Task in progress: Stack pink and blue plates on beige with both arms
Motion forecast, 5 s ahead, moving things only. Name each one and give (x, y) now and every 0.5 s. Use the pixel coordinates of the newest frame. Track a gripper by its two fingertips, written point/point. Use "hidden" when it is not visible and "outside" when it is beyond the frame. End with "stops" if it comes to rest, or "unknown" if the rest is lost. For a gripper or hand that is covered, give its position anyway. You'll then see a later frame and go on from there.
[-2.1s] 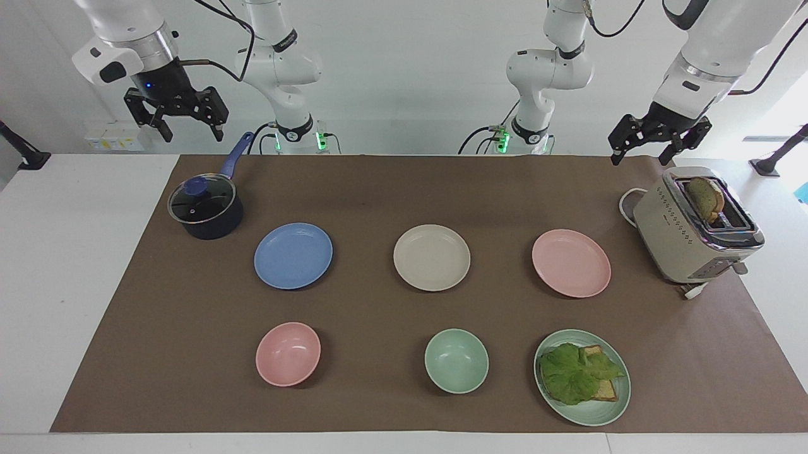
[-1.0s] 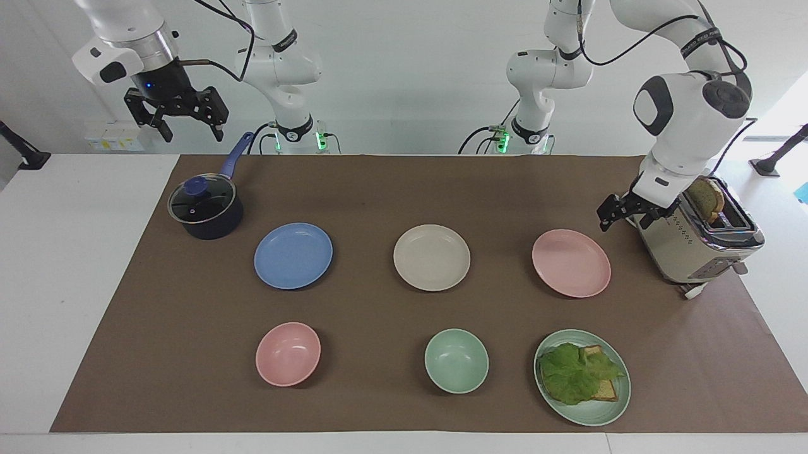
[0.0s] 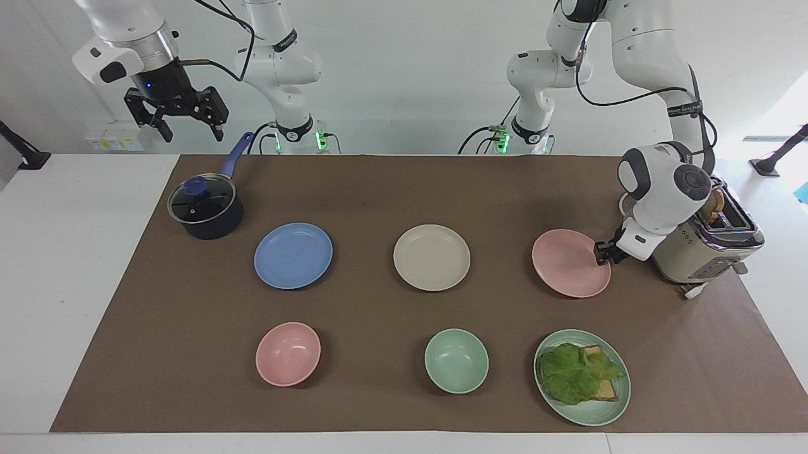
pink plate: (571, 262) (569, 260) (545, 240) (461, 241) (427, 251) (437, 255) stops
robot's left gripper: (601, 261)/(612, 260) (605, 243)/(607, 243) (584, 231)/(585, 231) (498, 233)/(499, 232) (460, 243)/(462, 243) (470, 247)/(473, 246) (462, 245)/(487, 242) (548, 226)/(584, 223) (619, 199)/(661, 198) (627, 173)/(671, 173) (627, 174)/(671, 174)
robot's right gripper: (171, 138)/(219, 138) (171, 138)/(219, 138) (171, 138)/(219, 138) (171, 138)/(219, 138) (171, 138)/(219, 138) (171, 138)/(219, 138) (171, 138)/(219, 138) (171, 139)/(219, 138) (172, 139)/(219, 139) (185, 173)/(229, 172) (215, 224)/(254, 221)

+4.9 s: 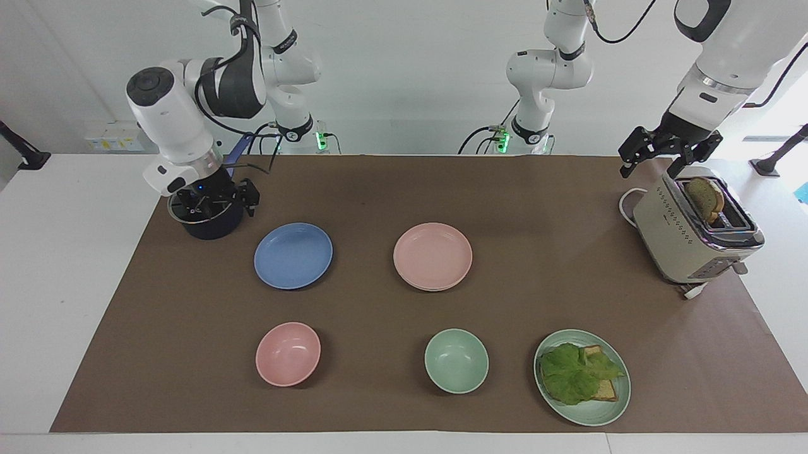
blue plate: (293, 255) (293, 255) (293, 255) (293, 254) (294, 249) (291, 244) (284, 233) (306, 210) (356, 212) (403, 225) (424, 234)
robot's right gripper: (209, 213)/(249, 211) (227, 239)/(263, 235) (241, 244)/(274, 239) (245, 249)/(274, 244) (259, 250)/(264, 249) (256, 249)/(258, 248) (244, 236)/(245, 236) (250, 207)/(252, 207) (329, 208)/(331, 208) (380, 221)/(382, 222) (391, 230)/(392, 230)

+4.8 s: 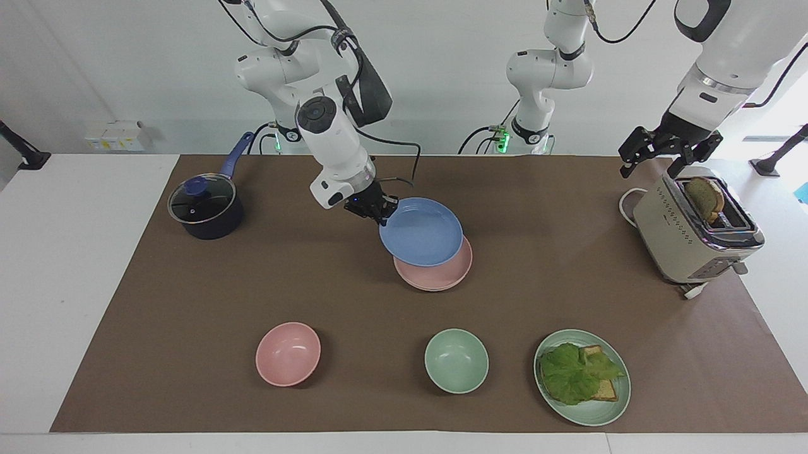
blue plate: (420, 231) (429, 241) (435, 250) stops
robot's right gripper: (382, 224)/(384, 224) (400, 238)/(402, 238) (396, 241)/(402, 242) (384, 243)/(407, 245) (326, 255)/(363, 255) (275, 230)/(314, 230) (233, 198)/(273, 199) (192, 183)/(233, 184) (174, 139)/(220, 139) (178, 143)/(225, 142) (171, 141)/(219, 142)

